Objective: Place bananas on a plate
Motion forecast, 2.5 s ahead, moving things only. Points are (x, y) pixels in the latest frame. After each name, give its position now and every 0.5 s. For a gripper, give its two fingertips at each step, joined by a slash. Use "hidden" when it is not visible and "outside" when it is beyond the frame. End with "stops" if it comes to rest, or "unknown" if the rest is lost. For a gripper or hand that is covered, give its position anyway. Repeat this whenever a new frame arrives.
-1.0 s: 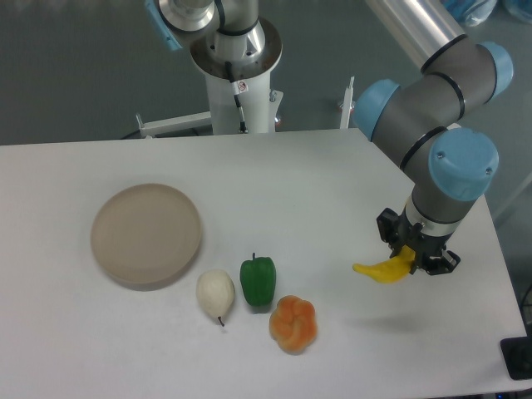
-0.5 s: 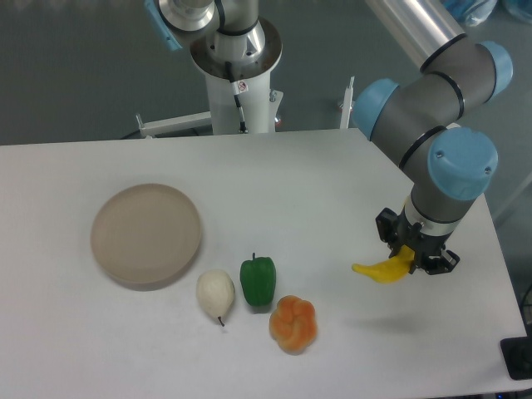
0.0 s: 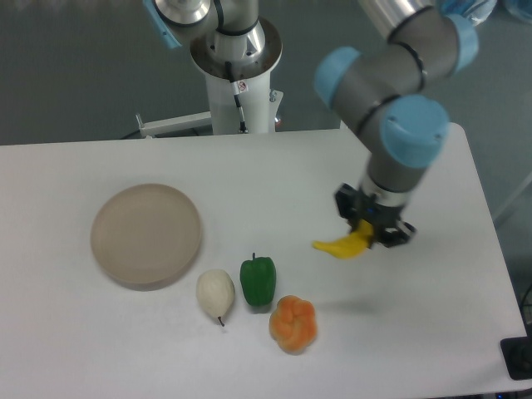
yellow banana: (360, 229) (265, 217) (190, 224) (166, 235) (157, 240) (151, 244)
gripper: (361, 235)/(361, 235) (270, 226)/(270, 226) (195, 234)/(195, 234) (166, 242)/(165, 242) (157, 266)/(141, 251) (193, 281)/(159, 254)

